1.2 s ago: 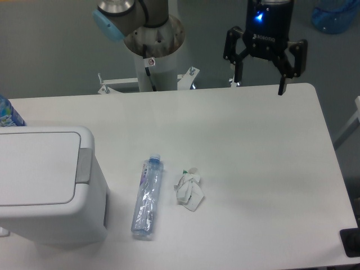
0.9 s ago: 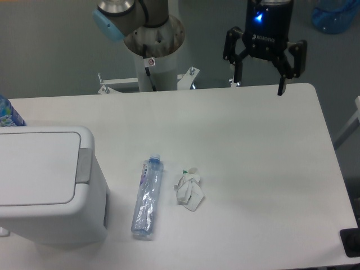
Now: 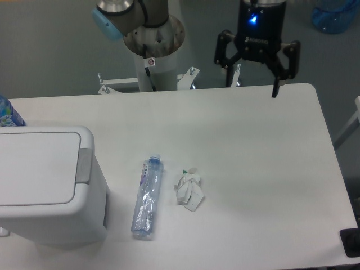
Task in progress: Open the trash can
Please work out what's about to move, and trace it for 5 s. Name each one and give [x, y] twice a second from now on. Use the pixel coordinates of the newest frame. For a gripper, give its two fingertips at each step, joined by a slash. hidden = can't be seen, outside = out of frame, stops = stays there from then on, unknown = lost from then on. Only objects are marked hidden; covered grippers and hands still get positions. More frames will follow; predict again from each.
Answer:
gripper: [276, 94]/[233, 85] [238, 113]/[192, 107] [185, 138]/[140, 131] [150, 157]/[106, 147] [137, 171]/[93, 160] [133, 175]/[90, 164] [131, 177]/[89, 165] [132, 177]/[89, 166] [132, 178]/[90, 167] [132, 179]/[90, 168] [134, 180]/[92, 169]

